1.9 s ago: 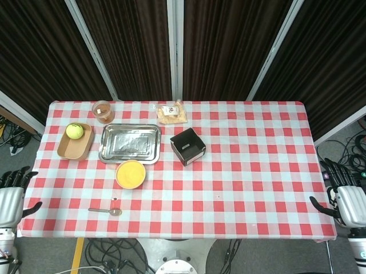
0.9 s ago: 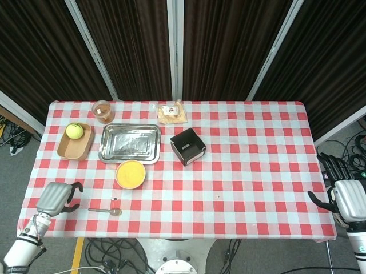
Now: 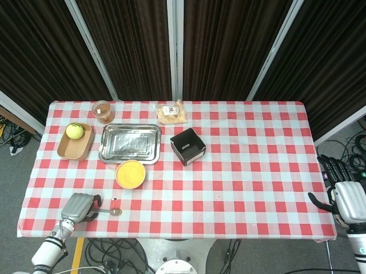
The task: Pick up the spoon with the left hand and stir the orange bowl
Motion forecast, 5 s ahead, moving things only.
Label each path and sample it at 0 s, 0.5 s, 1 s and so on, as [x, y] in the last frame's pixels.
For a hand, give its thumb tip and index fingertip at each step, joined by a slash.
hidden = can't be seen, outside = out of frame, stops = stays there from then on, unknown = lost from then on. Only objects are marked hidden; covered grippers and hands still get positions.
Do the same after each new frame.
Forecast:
clear plastic spoon: [106, 211] [106, 211] [106, 201] [117, 174] [121, 172] [120, 172] [120, 172] [120, 173] [120, 174] [120, 173] [120, 168]
left robot hand: [97, 214]/[100, 206] [98, 212]/[100, 207] [98, 200]/[100, 196] [107, 172]/[109, 169] [112, 169]/[114, 165] [112, 169]/[115, 164] [112, 171]/[115, 164] [113, 172]/[116, 166] [113, 173]/[115, 168] [112, 172]/[113, 168] [114, 167]/[116, 163]
right robot hand: [309, 194]/[318, 157] [311, 194]/[319, 158] [312, 194]/[321, 158] [313, 193]/[323, 157] [315, 194]/[325, 157] [316, 194]/[326, 158] [317, 194]/[328, 158] stops

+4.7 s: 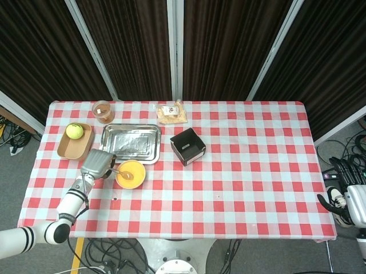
clear plastic spoon: [119, 172] [121, 165] [124, 165] [127, 170] [123, 168] [121, 164] [125, 171] [121, 170] [119, 167] [122, 166] [124, 168]
left robot hand: [111, 171]/[112, 167] [116, 164]/[119, 161] [120, 164]/[125, 160] [124, 167]/[129, 163] [118, 167]/[122, 162] [116, 163]/[120, 159] [121, 169]/[127, 164] [117, 168]/[121, 163] [111, 166]/[113, 160] [118, 165]/[124, 160] [120, 167]/[126, 162]

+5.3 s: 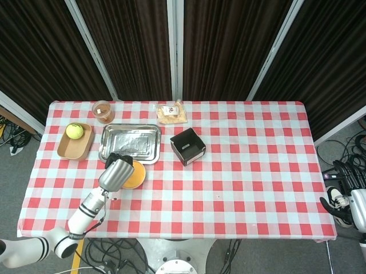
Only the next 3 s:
clear plastic spoon: [125, 170] [125, 170] [125, 170] [126, 164] [129, 154] [129, 149] [126, 148]
left robot hand: [121, 168]/[128, 163] [121, 169]/[127, 163] [121, 169]/[127, 163] [121, 162]/[125, 157] [121, 151]/[123, 146] [117, 144]/[119, 134] [112, 143]/[114, 128]

